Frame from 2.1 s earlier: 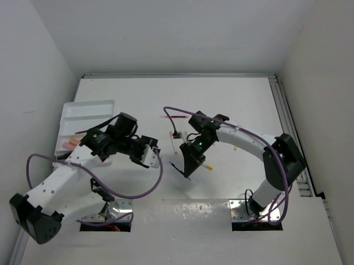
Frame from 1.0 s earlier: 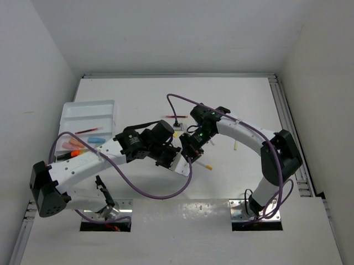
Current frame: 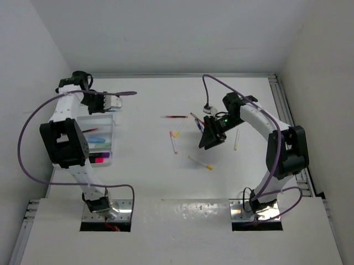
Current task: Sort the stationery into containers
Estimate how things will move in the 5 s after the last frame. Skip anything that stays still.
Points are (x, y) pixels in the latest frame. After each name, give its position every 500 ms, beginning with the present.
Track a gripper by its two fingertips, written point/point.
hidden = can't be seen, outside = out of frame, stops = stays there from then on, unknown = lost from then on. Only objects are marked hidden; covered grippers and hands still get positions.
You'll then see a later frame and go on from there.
teal-blue pen: (107, 110) (89, 120) (88, 126) stops
dark blue pen: (201, 131) (201, 131) (201, 131) (201, 131) (201, 131) (198, 133) (186, 131) (172, 125) (171, 123) (171, 121) (165, 120)
robot's left gripper: (106, 111)/(106, 112) (90, 117)/(90, 118) (91, 114)/(91, 122) (103, 101)/(109, 111) (114, 97)/(120, 108) (119, 97)/(126, 108) (145, 101)/(151, 109) (160, 106)/(167, 107) (162, 114)/(168, 114) (167, 114)/(169, 114) (166, 114)/(166, 114)
robot's right gripper: (200, 147)/(204, 148) (205, 146)/(210, 147) (202, 137)/(206, 136) (201, 130)/(204, 128) (202, 132)/(204, 131) (202, 135)/(202, 134) (179, 122)/(180, 122) (171, 124)/(172, 124) (172, 123)/(172, 123) (171, 123)/(171, 122) (168, 123)/(172, 122)

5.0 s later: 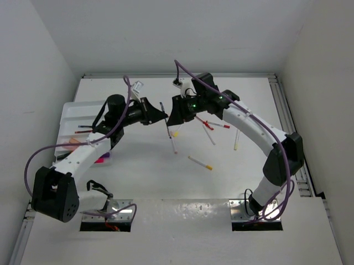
dark blue pen: (165, 120) (109, 91) (93, 118) (97, 127) stops
red pen with clear barrel: (202, 121) (202, 121) (202, 121) (202, 121) (202, 121) (202, 121) (202, 121) (201, 117) (200, 113) (186, 120) (171, 140)
robot's left gripper: (166, 114)/(166, 114) (112, 88)/(112, 89) (94, 114)/(94, 116) (98, 117)/(97, 125) (104, 93)/(107, 103) (114, 99)/(117, 108) (115, 101)/(119, 111) (115, 100)/(119, 110) (117, 98)/(121, 108) (151, 130)/(149, 142) (171, 142)/(166, 152)
robot's right gripper: (168, 123)/(172, 122) (188, 118)/(197, 117) (189, 121)/(197, 120) (191, 121)/(200, 120) (201, 123)/(207, 121) (197, 116)/(203, 114) (200, 119)/(203, 117) (201, 119)/(201, 118) (200, 113)/(200, 113) (181, 118)/(181, 118) (167, 135)/(168, 135)

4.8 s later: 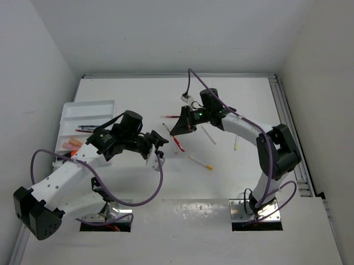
red pen with clear barrel: (173, 137) (168, 144) (135, 131) (102, 118) (93, 120) (97, 127) stops
dark pink pen with clear cap: (174, 116) (174, 116) (174, 116) (174, 116) (174, 116) (174, 116) (174, 116) (174, 116) (173, 110) (170, 99) (161, 104)
robot's left gripper: (169, 142)/(164, 152) (174, 143)/(170, 151) (164, 141)/(163, 143) (114, 112)/(114, 114) (98, 119)/(98, 121) (98, 116)/(98, 124) (103, 106)/(104, 114) (105, 104)/(107, 113) (105, 99)/(107, 109) (112, 93)/(118, 100) (133, 88)/(139, 91)
robot's right gripper: (170, 134)/(170, 134) (162, 139)/(163, 139) (163, 133)/(165, 135) (183, 111)/(186, 113) (187, 117)/(192, 118) (186, 109)/(190, 105) (179, 116)/(182, 113) (178, 118)/(179, 115) (178, 119)/(178, 119) (174, 102)/(174, 102) (156, 104)/(156, 103)

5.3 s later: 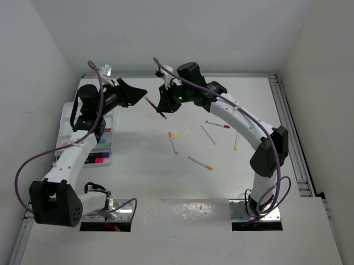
dark pink pen with clear cap: (155, 107) (157, 108) (157, 106) (155, 102) (154, 104) (150, 105) (125, 95) (97, 100) (94, 122) (92, 128) (92, 127)
robot's left gripper: (141, 91)/(147, 91) (142, 94)/(149, 93) (137, 97)/(145, 96) (138, 94)/(145, 92) (148, 101)/(153, 99) (150, 102)/(153, 101) (128, 88)/(129, 89) (96, 103)/(96, 104) (98, 124)/(98, 126) (98, 117)/(98, 124) (107, 92)/(110, 102)
robot's right gripper: (157, 109)/(158, 109) (161, 110)/(161, 109) (160, 106)/(160, 106) (160, 104)/(160, 104) (158, 105)/(158, 104) (155, 108)/(155, 108) (162, 107)/(170, 101) (191, 119)/(198, 115) (199, 126)/(206, 124) (202, 135)/(208, 133) (207, 163)/(211, 160)

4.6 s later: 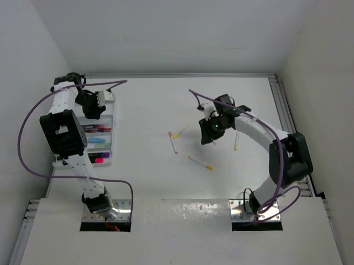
white marker with orange cap: (200, 163) (200, 163) (200, 163) (200, 163) (198, 165) (191, 168) (185, 170) (183, 171) hidden (113, 98) (96, 102)
robot's left gripper: (99, 111)/(100, 119) (113, 94)/(117, 105) (124, 98)/(128, 111) (125, 98)/(129, 111) (132, 109)/(133, 122) (161, 161)/(157, 171) (175, 167)/(171, 176) (182, 165)/(178, 175) (173, 162)/(172, 165) (116, 99)/(116, 102) (94, 102)/(94, 104)
robot's right gripper: (202, 143)/(207, 140) (207, 163)/(211, 160) (205, 168)/(208, 164) (205, 166)/(207, 164) (204, 166)/(205, 165) (196, 175)/(196, 174) (186, 174)/(187, 173) (183, 173)/(183, 173) (181, 167)/(184, 166) (197, 137)/(201, 137) (200, 142)/(204, 142)

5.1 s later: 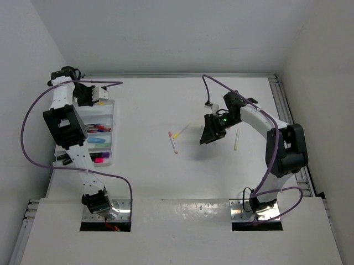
white marker with pale yellow cap: (237, 139) (237, 139) (237, 139) (237, 139) (232, 140) (198, 148) (188, 156) hidden hidden hidden (88, 100)
robot's left gripper: (93, 104)/(93, 106) (95, 104)/(95, 111) (108, 81)/(114, 95) (119, 89)/(127, 104) (126, 95)/(132, 109) (166, 128)/(162, 143) (181, 155)/(175, 165) (181, 152)/(176, 161) (183, 160)/(181, 162) (142, 127)/(141, 129) (89, 96)/(89, 99)
robot's right gripper: (200, 143)/(205, 143) (210, 136)/(215, 136) (232, 138)/(239, 139) (235, 142)/(241, 143) (235, 142)/(235, 142) (200, 149)/(200, 149) (186, 157)/(186, 157) (184, 162)/(184, 162) (184, 161)/(184, 161) (197, 145)/(201, 146) (199, 147)/(203, 148)

